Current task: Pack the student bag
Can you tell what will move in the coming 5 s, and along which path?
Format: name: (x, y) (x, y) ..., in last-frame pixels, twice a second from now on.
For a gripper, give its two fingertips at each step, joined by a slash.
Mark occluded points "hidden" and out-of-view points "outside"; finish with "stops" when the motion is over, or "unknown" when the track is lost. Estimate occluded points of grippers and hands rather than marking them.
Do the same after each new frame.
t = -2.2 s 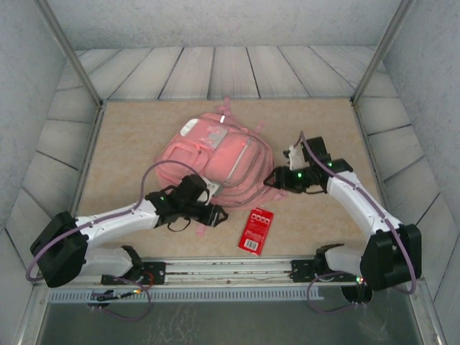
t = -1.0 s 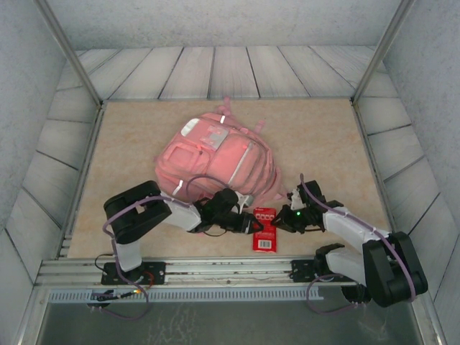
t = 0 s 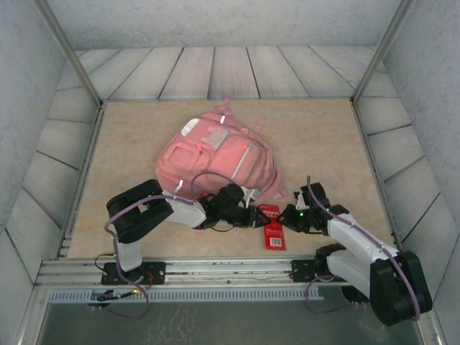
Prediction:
flat red box with barcode: (272, 227) (275, 227) (277, 226) (273, 206) (256, 189) (245, 175) (252, 169) (260, 163) (276, 166) (293, 181) (292, 183)
robot's left gripper: (267, 223)/(272, 222) (272, 220)/(277, 220) (273, 220)/(273, 220) (270, 199)/(270, 199) (239, 174)/(239, 174) (234, 169)/(234, 169) (238, 164)/(238, 164) (234, 160)/(237, 161) (223, 170)/(233, 172) (242, 169)/(254, 175) (246, 172)/(256, 180)
robot's right gripper: (280, 217)/(285, 219) (281, 216)/(285, 219) (281, 213)/(288, 217) (283, 182)/(302, 188) (264, 171)/(273, 170) (256, 163)/(258, 162) (255, 165)/(256, 164) (257, 162)/(257, 162) (290, 160)/(292, 160) (299, 175)/(300, 175) (298, 177)/(299, 177)

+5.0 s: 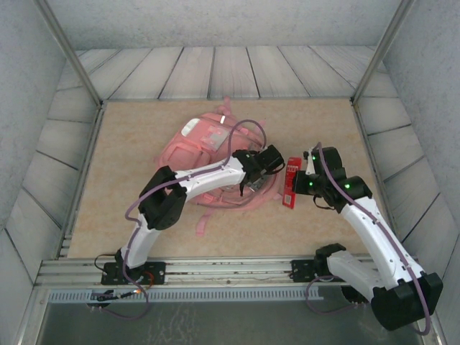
pink backpack: (218, 162) (213, 160) (218, 164) (225, 168) (233, 171) (235, 170) (230, 166) stops
flat red box with barcode: (292, 183) (289, 183) (266, 181) (254, 176) (255, 165) (258, 157) (250, 153) (247, 152) stops
robot's left gripper: (246, 172)/(257, 180) (243, 171)/(245, 172) (234, 157)/(235, 158) (247, 159)/(248, 160) (249, 153)/(250, 153) (250, 149)/(251, 149) (250, 147)/(251, 147) (249, 148)/(249, 148) (247, 148)/(247, 148) stops
robot's right gripper: (298, 177)/(299, 177) (295, 177)/(296, 177) (275, 178)/(276, 178) (258, 167)/(259, 168) (268, 159)/(268, 159) (266, 152)/(266, 153) (253, 148)/(253, 149) (245, 145)/(245, 146) (241, 143)/(242, 143) (240, 144)/(240, 145) (234, 148)/(237, 153)

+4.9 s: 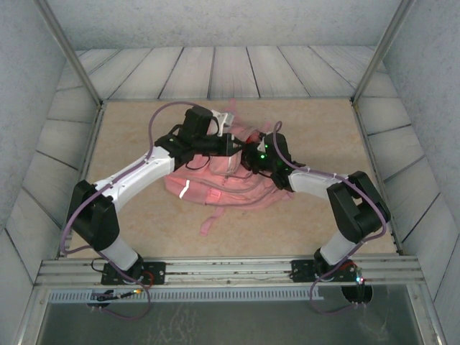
robot's left gripper: (244, 145)/(245, 145) (246, 149)/(247, 149) (251, 155)/(252, 155) (250, 163)/(259, 167) (213, 163)/(225, 173) (212, 177)/(226, 181) (214, 169)/(223, 175) (220, 167)/(224, 179) (229, 172)/(229, 182) (231, 174)/(231, 175) (233, 171)/(234, 172)
robot's right gripper: (234, 146)/(237, 151) (242, 152)/(251, 159) (269, 158)/(279, 162) (270, 167)/(279, 170) (263, 169)/(271, 171) (262, 167)/(262, 167) (257, 153)/(265, 155) (265, 167)/(277, 168) (268, 176)/(280, 178) (268, 178)/(279, 181) (262, 175)/(270, 176)

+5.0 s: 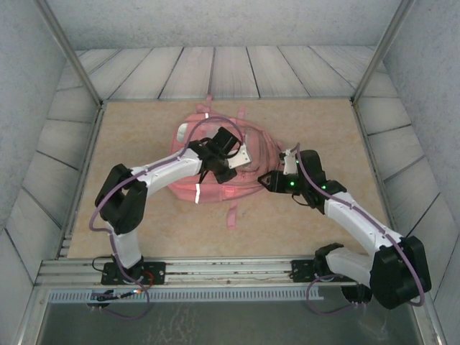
pink backpack: (224, 160) (217, 170) (216, 173) (215, 174) (214, 175) (213, 175) (218, 180) (226, 173) (235, 166) stops
robot's left gripper: (233, 171)/(234, 172) (236, 173)/(237, 174) (237, 174)/(237, 175) (236, 173)/(237, 173) (235, 173)/(236, 173) (234, 172)/(235, 173) (227, 178)/(228, 179) (226, 176)/(226, 177) (218, 167)/(224, 175) (238, 180)/(240, 188) (246, 176)/(248, 183)
robot's right gripper: (262, 175)/(270, 176) (256, 170)/(262, 170) (248, 170)/(254, 168) (246, 169)/(251, 167) (246, 167)/(248, 166) (252, 164)/(253, 164) (269, 166)/(270, 166) (267, 175)/(268, 175) (256, 180)/(257, 179) stops

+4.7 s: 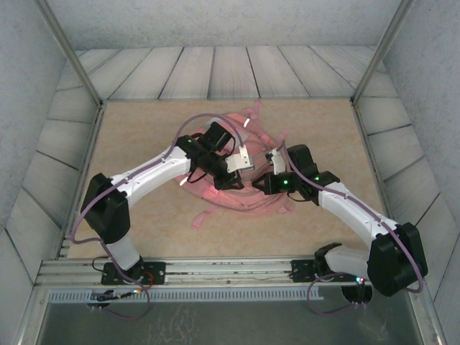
pink backpack: (237, 166) (237, 166) (238, 166) (239, 169) (242, 171) (246, 167) (248, 167) (247, 168) (246, 168) stops
robot's left gripper: (241, 180)/(243, 187) (247, 175)/(249, 183) (248, 179)/(248, 181) (245, 182)/(245, 183) (227, 177)/(227, 178) (225, 170)/(227, 173) (227, 172)/(232, 182) (249, 169)/(253, 178) (265, 174)/(267, 181) (269, 175)/(269, 176) (266, 175)/(266, 176)
robot's right gripper: (256, 180)/(256, 180) (256, 180)/(256, 180) (257, 180)/(258, 180) (277, 173)/(277, 173) (285, 170)/(285, 170) (283, 169)/(284, 169) (283, 172)/(283, 172) (281, 175)/(281, 175) (278, 176)/(278, 176) (279, 175)/(280, 175) (286, 173)/(286, 173)

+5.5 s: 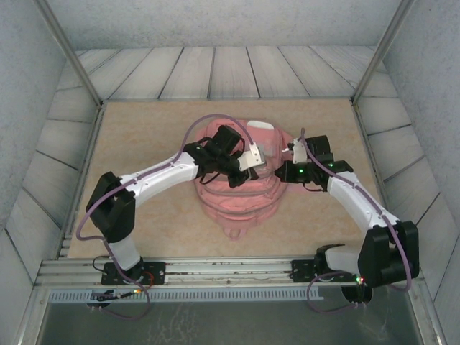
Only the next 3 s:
robot's left gripper: (257, 178)/(257, 179) (253, 182)/(254, 183) (242, 177)/(245, 185) (176, 153)/(199, 165) (115, 175)/(142, 168) (120, 165)/(146, 160) (121, 154)/(146, 151)
robot's right gripper: (282, 169)/(283, 169) (275, 173)/(276, 174) (282, 161)/(291, 162) (288, 144)/(313, 145) (309, 144)/(337, 149) (307, 157)/(332, 160) (310, 153)/(335, 158)

